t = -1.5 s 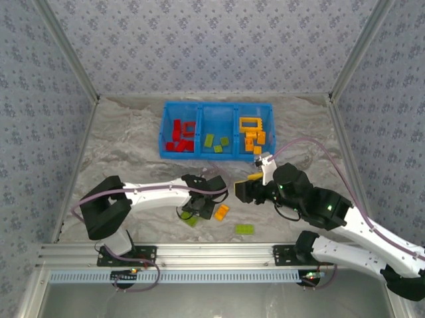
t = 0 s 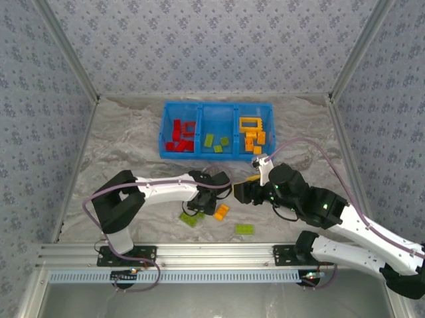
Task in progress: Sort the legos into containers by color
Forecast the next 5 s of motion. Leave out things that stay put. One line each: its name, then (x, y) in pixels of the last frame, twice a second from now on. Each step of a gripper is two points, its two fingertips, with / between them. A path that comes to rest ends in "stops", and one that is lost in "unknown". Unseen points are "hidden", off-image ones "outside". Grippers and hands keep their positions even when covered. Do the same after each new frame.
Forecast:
robot's left gripper: (197, 207)/(207, 209) (200, 188)/(207, 189) (212, 124)/(219, 124) (213, 129)/(220, 129) (210, 124)/(222, 123) (184, 136)/(200, 138) (162, 200)/(174, 204) (160, 207)/(172, 210) (162, 205)/(174, 208) (199, 176)/(213, 178) (232, 173)/(247, 178)
robot's right gripper: (234, 186)/(247, 181) (233, 187)/(246, 181) (216, 172)/(230, 165) (213, 171)/(227, 163) (215, 173)/(230, 166) (223, 189)/(240, 189) (214, 204)/(228, 211) (218, 209)/(229, 216) (226, 202)/(231, 204) (258, 142)/(264, 144) (241, 133)/(246, 135)

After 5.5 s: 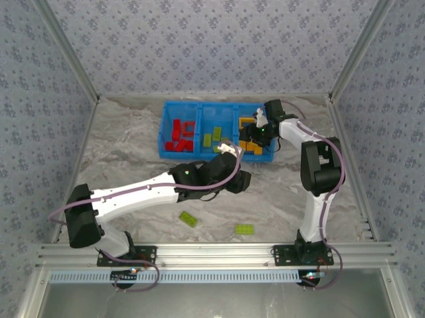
green lego brick: (189, 219) (189, 219) (189, 219) (189, 219) (189, 210) hidden (225, 121) (229, 128) stops
robot's left gripper: (231, 172)/(246, 177) (200, 183)/(216, 182) (177, 223)/(191, 210) (186, 223)/(194, 212) (186, 211)/(192, 206) (199, 144)/(206, 141) (221, 119)/(228, 118) (222, 125)/(231, 122) (223, 125)/(236, 122) (216, 114)/(234, 111) (197, 172)/(215, 178)
robot's right gripper: (239, 139)/(248, 142) (240, 129)/(250, 131) (218, 199)/(229, 189) (219, 217)/(229, 204) (222, 213)/(233, 201) (230, 182)/(245, 174) (236, 170)/(253, 165) (240, 172)/(257, 168) (241, 174)/(258, 170) (249, 180)/(267, 181) (244, 205)/(258, 217)

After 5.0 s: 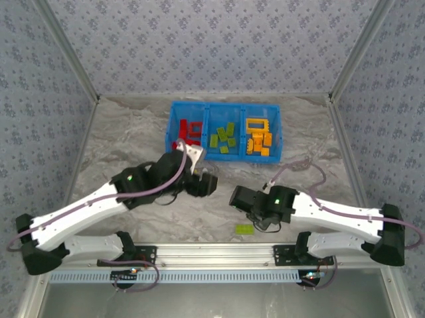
green lego brick: (244, 229) (244, 229) (244, 229) (243, 228) (242, 227) (242, 227) hidden hidden (218, 128) stops
robot's left gripper: (196, 173)/(214, 179) (181, 195)/(198, 204) (180, 195)/(197, 203) (180, 195)/(197, 203) (184, 193)/(201, 201) (187, 191)/(204, 199) (187, 190)/(205, 196) (179, 173)/(198, 176) (185, 169)/(206, 173) (190, 170)/(211, 173) (189, 169)/(210, 172)
robot's right gripper: (244, 206)/(258, 217) (238, 213)/(251, 230) (233, 215)/(245, 232) (236, 218)/(248, 234) (238, 220)/(245, 230) (240, 223)/(245, 230) (241, 216)/(246, 223) (232, 161)/(239, 165) (213, 124)/(219, 126) (212, 123)/(223, 127) (215, 114)/(230, 119)

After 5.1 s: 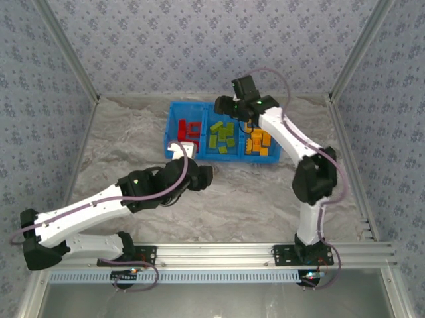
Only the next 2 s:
robot's left gripper: (186, 166)/(207, 168) (139, 153)/(166, 146) (105, 164)/(130, 158) (116, 157)/(139, 154) (118, 158)/(141, 155)
robot's right gripper: (219, 108)/(235, 112) (263, 122)/(290, 127) (293, 154)/(319, 160) (295, 159)/(318, 164) (288, 156)/(311, 159)

